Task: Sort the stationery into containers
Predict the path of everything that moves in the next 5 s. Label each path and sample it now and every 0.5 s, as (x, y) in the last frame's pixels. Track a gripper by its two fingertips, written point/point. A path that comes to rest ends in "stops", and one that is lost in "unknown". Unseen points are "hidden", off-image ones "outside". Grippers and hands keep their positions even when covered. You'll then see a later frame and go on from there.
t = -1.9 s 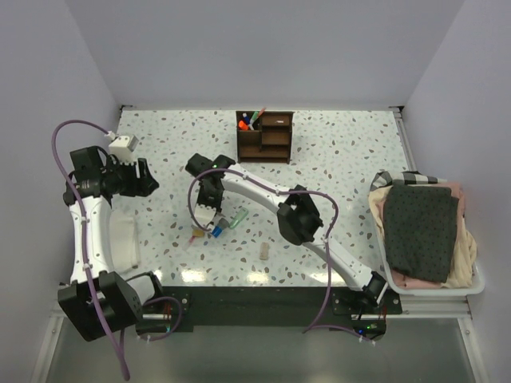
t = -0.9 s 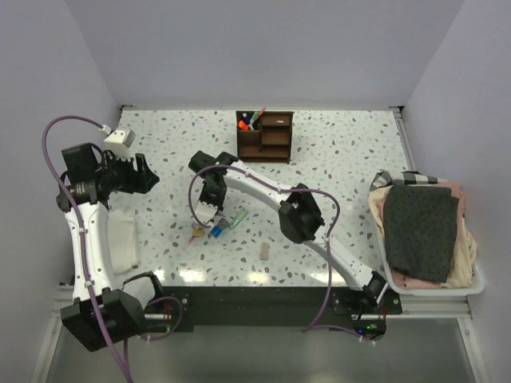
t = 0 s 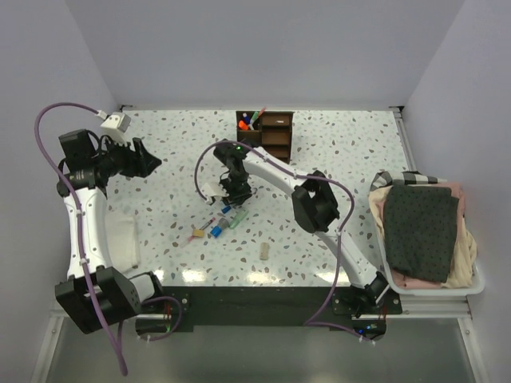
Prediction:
white marker with blue cap: (240, 200) (239, 200) (244, 103) (244, 85) (248, 95) (252, 111) (251, 116) stops
robot's left gripper: (145, 157)/(160, 160) (145, 155)/(160, 158) (167, 149)/(180, 153) (173, 135)/(186, 141) (174, 138)/(187, 143) (174, 137)/(186, 142) (172, 135)/(191, 143) (214, 159)/(229, 175) (207, 186)/(221, 201) (200, 207)/(207, 216) (207, 218)/(211, 225)
robot's right gripper: (240, 206)/(236, 200) (238, 203)/(237, 202) (243, 99)/(244, 98) (242, 89)/(243, 88) (247, 95)/(249, 94) (248, 114)/(249, 113) (247, 127)/(264, 117) (269, 131)/(289, 116) (281, 191)/(289, 176) (275, 188)/(279, 176) (275, 189)/(279, 177)

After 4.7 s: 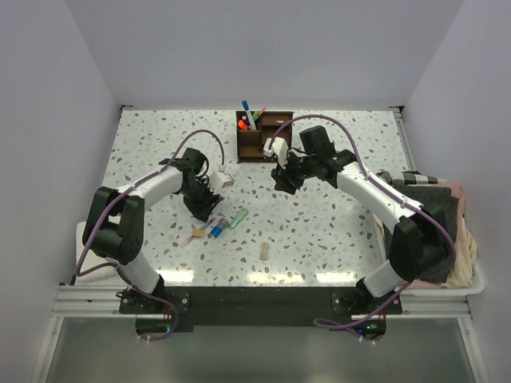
thin red pen: (200, 231) (200, 231) (222, 204) (249, 203) (249, 203) (249, 203) (249, 203) (247, 200) (244, 191) (246, 116) (242, 104)
robot's left gripper: (201, 211)/(207, 220) (210, 218)/(212, 221) (239, 195)/(240, 196) (252, 181)/(260, 193) (186, 155)/(203, 167) (177, 159)/(195, 168) (175, 158)/(194, 167) (176, 156)/(195, 165) (176, 149)/(195, 158) (177, 148)/(195, 157) (181, 156)/(198, 165)
robot's right gripper: (275, 188)/(279, 176) (275, 189)/(279, 177) (288, 192)/(293, 180) (295, 194)/(299, 182) (254, 205)/(252, 195) (236, 202)/(234, 194) (235, 211)/(233, 204) (239, 211)/(237, 207) (233, 194)/(233, 194) (249, 88)/(250, 87) (237, 93)/(237, 92)

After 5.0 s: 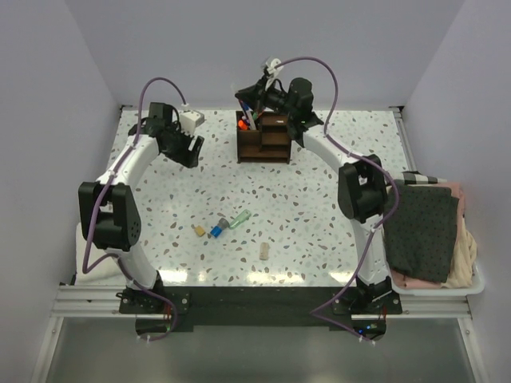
thin red pen: (242, 104) (244, 113) (249, 125) (249, 111) (256, 102) (254, 97) (248, 104) (245, 116) (248, 123) stops
robot's left gripper: (181, 155)/(198, 164) (182, 151)/(198, 160) (186, 150)/(202, 159) (187, 152)/(203, 161) (188, 154)/(204, 163) (190, 155)/(205, 163) (190, 154)/(205, 163) (192, 154)/(207, 163) (193, 153)/(208, 163) (178, 140)/(201, 150) (170, 141)/(193, 158)
robot's right gripper: (237, 94)/(237, 93) (238, 103)/(239, 103) (244, 113)/(245, 112) (247, 99)/(248, 99) (251, 96)/(252, 96) (249, 87)/(249, 87) (238, 96)/(238, 96) (239, 107)/(239, 107) (244, 124)/(248, 120) (252, 103)/(260, 93) (272, 157)/(278, 139)

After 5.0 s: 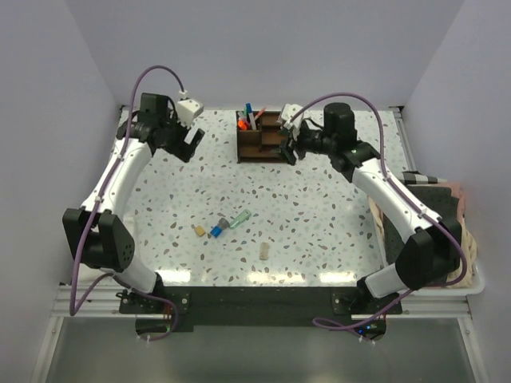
blue and grey glue stick: (220, 228) (220, 228) (220, 228) hidden hidden (220, 228) (220, 228) (220, 228) (239, 186) (258, 144) (267, 131)
robot's left gripper: (171, 138)/(193, 154) (168, 181)/(185, 202) (140, 184)/(164, 199) (132, 188)/(158, 197) (131, 185)/(158, 192) (132, 185)/(159, 192) (135, 184)/(161, 191) (136, 183)/(163, 190) (142, 172)/(168, 180) (151, 171)/(175, 178) (155, 170)/(178, 177)
robot's right gripper: (271, 151)/(277, 134) (263, 207)/(260, 185) (235, 220)/(225, 202) (225, 233)/(213, 220) (227, 236)/(215, 223) (217, 241)/(206, 229) (218, 239)/(209, 231) (214, 236)/(210, 230) (221, 160)/(223, 153) (249, 131)/(255, 127) (265, 118)/(272, 115)

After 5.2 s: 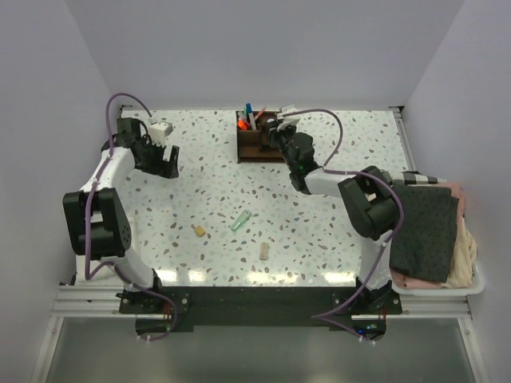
blue and grey glue stick: (271, 126) (270, 122) (271, 127) (272, 129) (273, 129) (273, 136) (277, 155) (276, 163) hidden hidden (276, 168)
robot's left gripper: (156, 168)/(178, 175) (157, 166)/(179, 173) (157, 163)/(179, 169) (158, 162)/(180, 168) (159, 159)/(181, 165) (160, 155)/(182, 161) (161, 153)/(183, 159) (166, 138)/(188, 150) (163, 148)/(185, 162) stops
robot's right gripper: (266, 122)/(273, 119) (265, 116)/(272, 114) (266, 121)/(273, 119) (268, 123)/(275, 121) (268, 124)/(275, 122) (266, 130)/(279, 125) (272, 110)/(292, 103) (272, 117)/(286, 103) (268, 174)/(275, 162) (270, 169)/(278, 157) (271, 167)/(278, 157)

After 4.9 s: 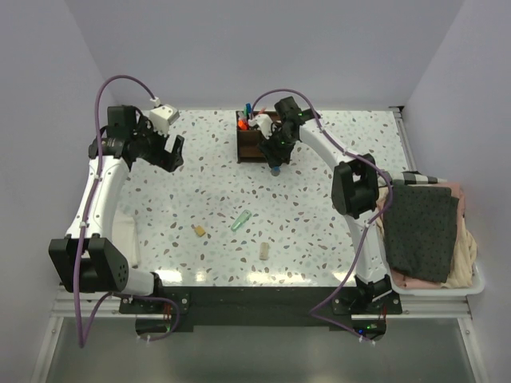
blue and grey glue stick: (275, 168) (276, 168) (275, 152) (278, 134) stops
robot's left gripper: (160, 148)/(183, 161) (160, 149)/(183, 162) (161, 149)/(183, 162) (161, 147)/(184, 160) (161, 147)/(184, 160) (162, 148)/(184, 160) (162, 148)/(184, 161) (163, 147)/(185, 160) (170, 166)/(192, 181) (158, 173)/(181, 189) (155, 175)/(178, 190)
robot's right gripper: (271, 167)/(278, 156) (273, 166)/(278, 159) (276, 159)/(279, 154) (276, 131)/(279, 125) (280, 129)/(284, 123) (280, 132)/(283, 126) (275, 131)/(284, 119) (278, 126)/(289, 113) (266, 195)/(262, 179) (253, 221)/(242, 208) (249, 217)/(239, 206)

